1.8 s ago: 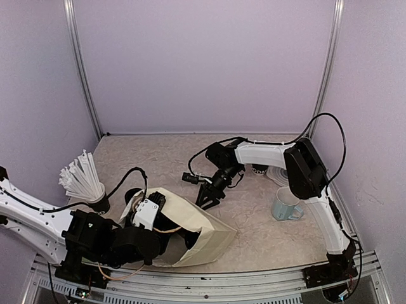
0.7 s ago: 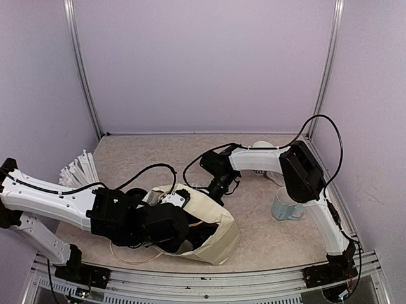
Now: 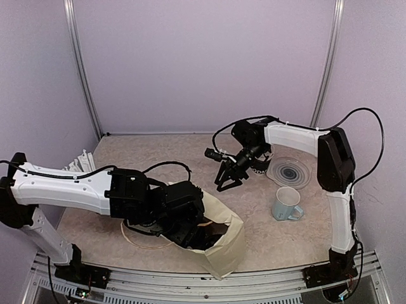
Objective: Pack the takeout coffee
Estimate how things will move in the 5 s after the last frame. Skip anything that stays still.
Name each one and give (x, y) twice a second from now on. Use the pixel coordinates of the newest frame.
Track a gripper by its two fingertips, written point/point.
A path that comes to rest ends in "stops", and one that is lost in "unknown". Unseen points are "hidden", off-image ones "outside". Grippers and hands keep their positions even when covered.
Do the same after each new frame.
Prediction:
cream paper bag: (203, 231) (209, 230) (207, 230) (202, 229) (196, 225) (191, 220) (183, 211) (181, 208) (173, 204) (179, 198) (185, 194)
black-lidded coffee cup: hidden hidden hidden (188, 224) (185, 222) (180, 218) hidden hidden hidden (167, 201) (173, 197)
black-lidded coffee cup: (212, 243) (219, 241) (216, 241) (210, 239) (206, 235) (203, 230) hidden hidden hidden hidden hidden
robot's left gripper: (175, 226)/(194, 238) (185, 220)/(204, 232) (184, 215)/(209, 228) (181, 202)/(210, 210) (177, 195)/(207, 196) (175, 194)/(204, 192) (171, 195)/(199, 193) (172, 191)/(199, 197) (167, 141)/(189, 141) (172, 144)/(195, 143) (165, 148)/(190, 147)
robot's right gripper: (218, 191)/(216, 185) (225, 196)/(223, 190) (229, 179)/(226, 170) (234, 159)/(230, 148) (218, 186)/(211, 167) (212, 194)/(208, 172) (209, 174)/(209, 172) (210, 163)/(210, 163) (210, 156)/(210, 156) (211, 154)/(211, 154) (216, 152)/(216, 149)

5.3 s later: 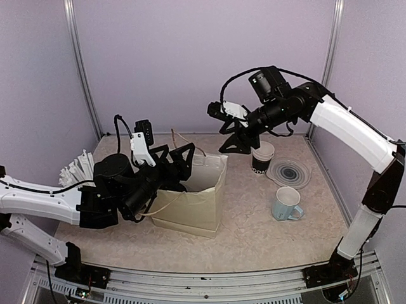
cream paper bag: (187, 195) (186, 196) (185, 196) (181, 198) (177, 205) (176, 212) (177, 214) stops
robot's left gripper: (168, 147)/(193, 145) (165, 141)/(189, 134) (163, 144)/(186, 136) (161, 142)/(183, 133) (146, 135)/(165, 123) (141, 135)/(160, 123) (146, 128)/(170, 119) (139, 114)/(163, 105) (107, 98)/(129, 91) (153, 152)/(173, 162) (124, 140)/(141, 148)
robot's right gripper: (221, 150)/(222, 132) (213, 194)/(206, 175) (184, 213)/(177, 192) (167, 199)/(166, 199) (169, 185)/(169, 185) (169, 194)/(169, 193) (174, 201)/(173, 201) (174, 202)/(174, 202) (177, 205)/(177, 205) (183, 216)/(179, 205) (191, 217)/(180, 193)

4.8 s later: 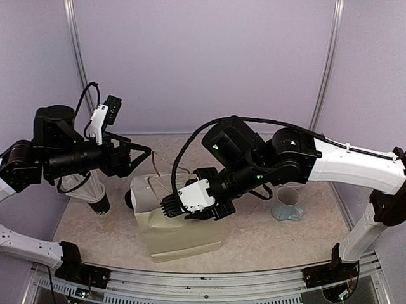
cream paper bag: (178, 217) (179, 216) (180, 214) (181, 211) (180, 225) (180, 230) (178, 223) (181, 210) (186, 201) stops
black-lidded coffee cup: hidden hidden (201, 223) (206, 224) (204, 231) (204, 233) (204, 230) hidden hidden hidden hidden
robot's left gripper: (131, 142)/(150, 151) (148, 158)/(166, 170) (178, 152)/(179, 152) (183, 153)/(184, 153) (182, 191)/(183, 192) (176, 199)/(176, 200) (172, 180)/(173, 180) (172, 151)/(177, 154) (141, 133)/(158, 137) (75, 149)/(88, 143) (81, 148)/(89, 145)
robot's right gripper: (186, 217)/(180, 202) (218, 208)/(203, 180) (244, 172)/(237, 148) (248, 157)/(245, 139) (245, 160)/(241, 143) (241, 161)/(238, 145) (239, 158)/(237, 143) (243, 155)/(241, 140) (247, 151)/(246, 137) (258, 158)/(261, 145) (259, 161)/(260, 146)

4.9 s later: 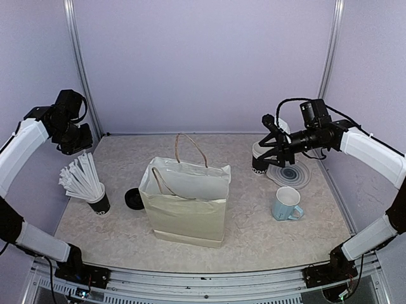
white wrapped straw: (93, 179) (93, 179) (93, 179) (98, 156) (108, 130) (146, 126) (181, 132) (218, 172) hidden hidden hidden
robot's left gripper: (81, 149)/(90, 145) (82, 149)/(89, 147) (82, 149)/(86, 148) (81, 143)/(81, 142) (93, 91)/(94, 91) (143, 75)/(144, 75) (161, 76)/(161, 76) (215, 126)/(215, 126) (137, 131)/(149, 127) (88, 152)/(100, 149) (81, 156)/(92, 153)
robot's right gripper: (259, 159)/(260, 145) (259, 162)/(260, 147) (259, 162)/(260, 148) (259, 162)/(260, 148) (258, 163)/(259, 149) (257, 164)/(259, 150) (257, 165)/(258, 151) (257, 167)/(258, 153) (256, 170)/(257, 156) stops

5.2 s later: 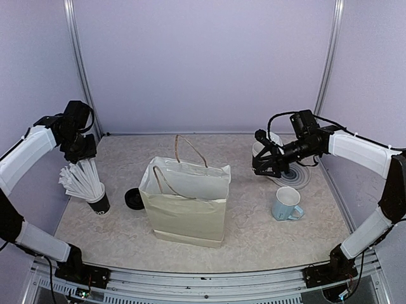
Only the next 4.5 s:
white wrapped straw: (96, 181) (96, 181) (97, 182) (97, 183) (96, 175) (109, 156) (136, 141) (181, 159) (220, 189) hidden
robot's left gripper: (83, 156)/(92, 154) (85, 153)/(94, 151) (93, 148)/(99, 147) (95, 158)/(100, 157) (98, 151)/(98, 151) (106, 99)/(107, 99) (136, 78)/(136, 78) (178, 101)/(178, 101) (224, 149)/(227, 149) (150, 125)/(170, 126)
robot's right gripper: (256, 173)/(257, 159) (255, 175)/(256, 162) (254, 178)/(255, 166) (255, 179)/(255, 166) (253, 180)/(254, 167) (251, 181)/(252, 168) (251, 182)/(252, 170) (252, 183)/(252, 170) (251, 180)/(252, 167) (273, 121)/(283, 106)

